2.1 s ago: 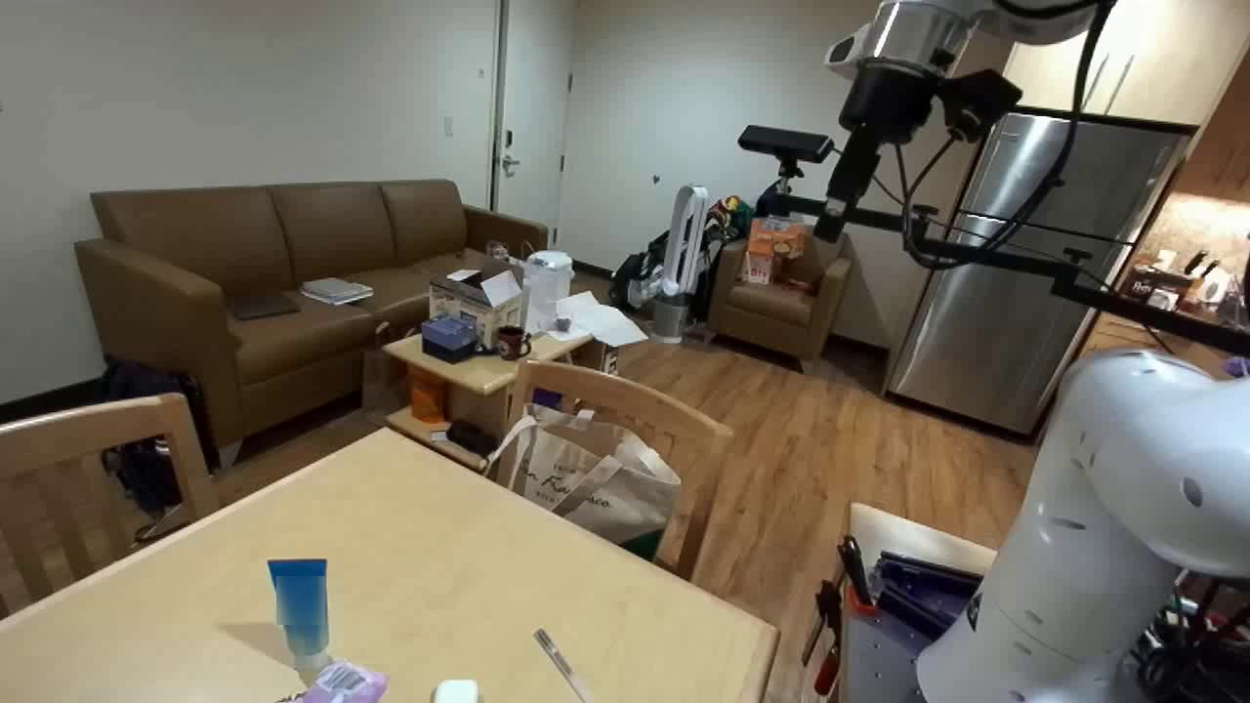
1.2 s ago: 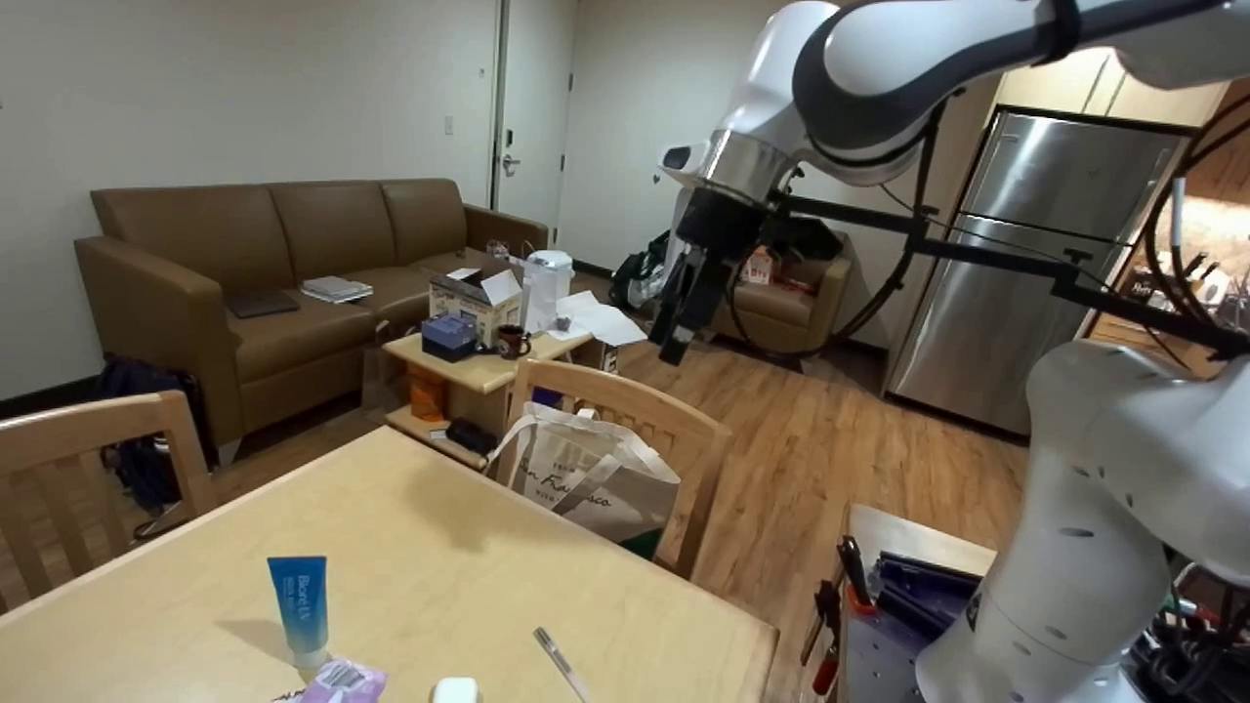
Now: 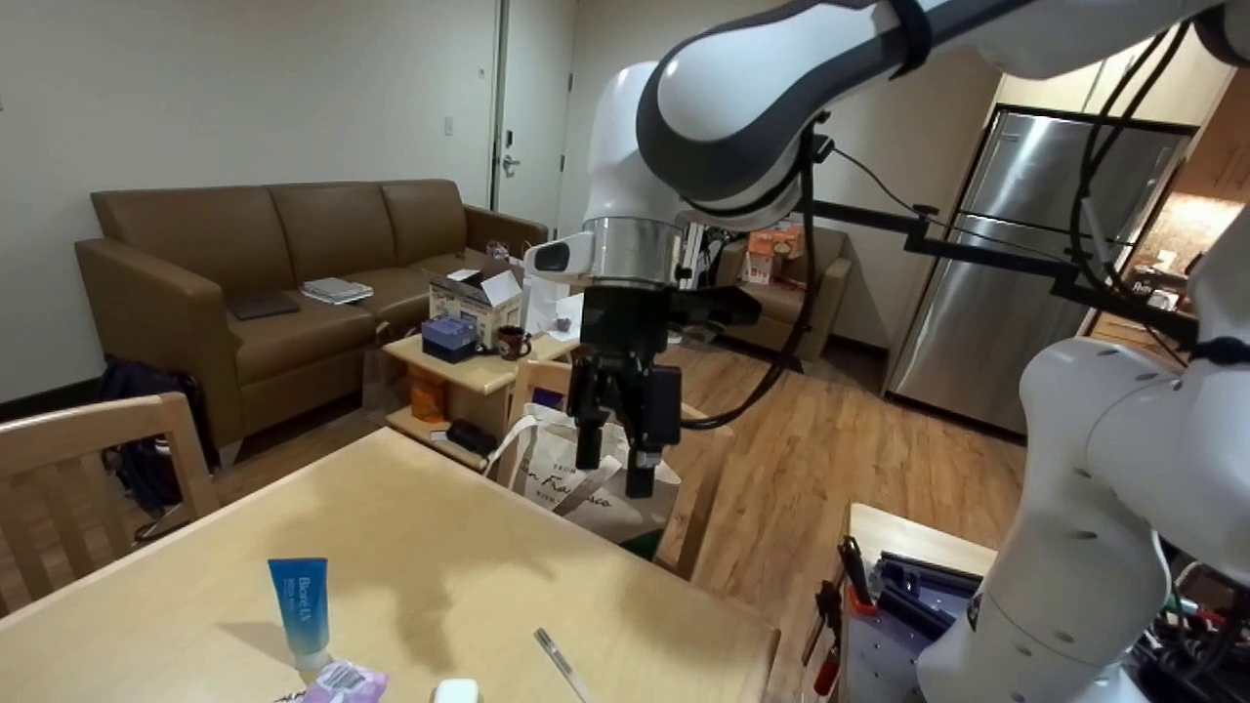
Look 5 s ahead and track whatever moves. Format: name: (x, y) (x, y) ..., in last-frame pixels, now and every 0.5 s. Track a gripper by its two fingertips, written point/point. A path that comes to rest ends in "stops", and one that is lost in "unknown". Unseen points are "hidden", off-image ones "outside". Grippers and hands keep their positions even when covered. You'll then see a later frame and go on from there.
gripper: (592, 469)/(637, 495) (593, 529)/(623, 587) (614, 575)/(630, 661) (623, 677)/outside (613, 701)/outside outside outside outside outside outside outside

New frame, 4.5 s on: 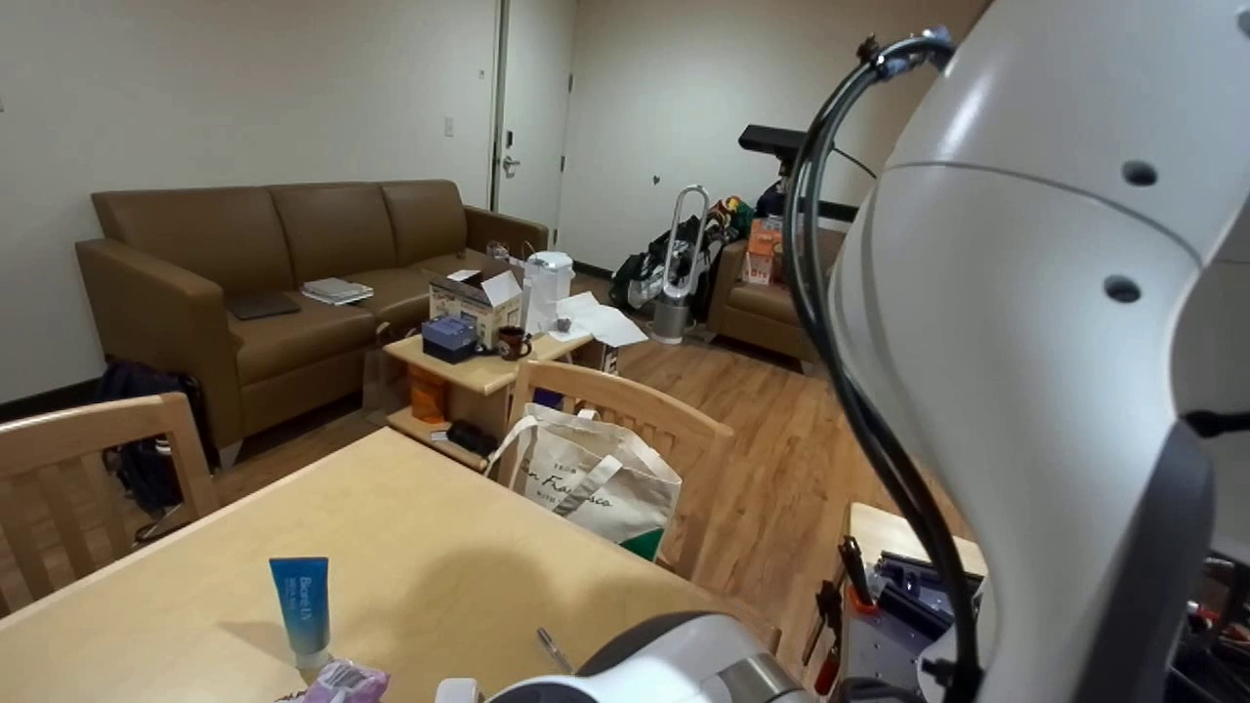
gripper: outside outside outside outside outside outside (604, 652)/(590, 670) (621, 588)/(608, 603) (655, 508)/(642, 516) (652, 480)/(639, 487) (632, 441)/(620, 442)

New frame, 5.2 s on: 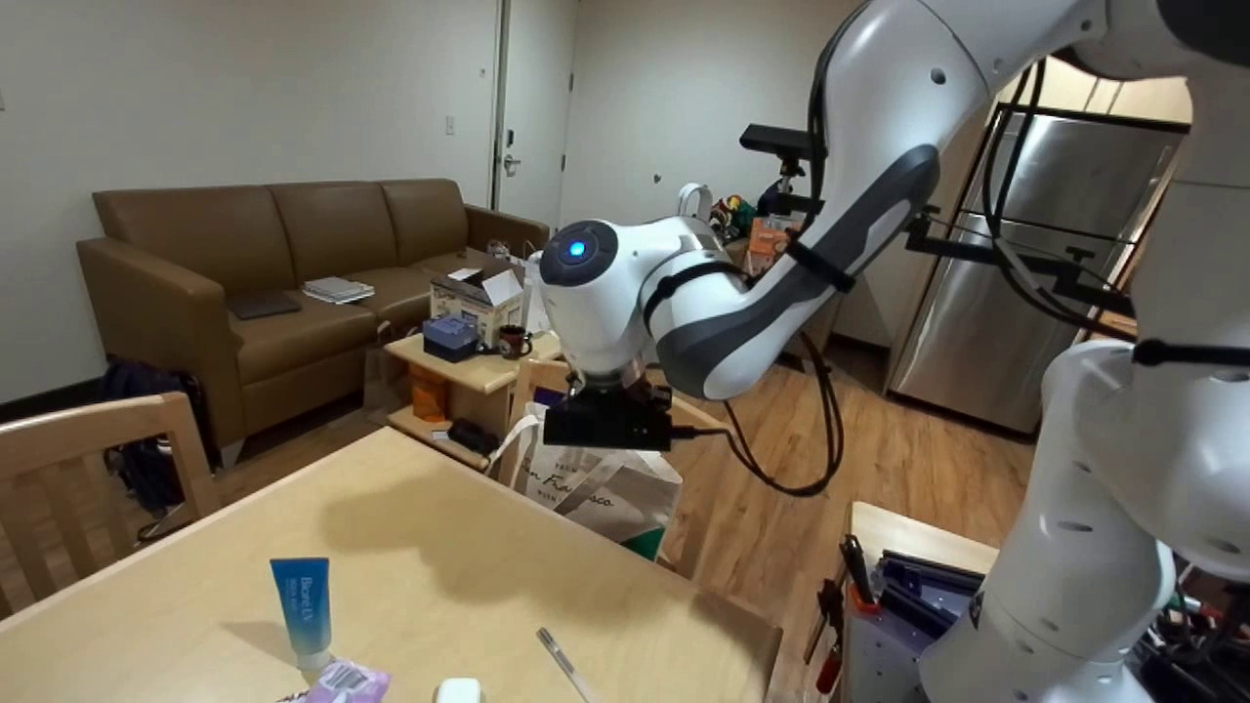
gripper: (633, 424)/(621, 423) (616, 427)/(604, 426) (639, 425)/(630, 421) (638, 422)/(629, 418) (625, 409)/(617, 404) (653, 430)/(647, 424) (654, 426)/(648, 420) (657, 431)/(642, 418) (654, 403)/(618, 383) (599, 351)/(553, 329) (558, 365)/(506, 342)

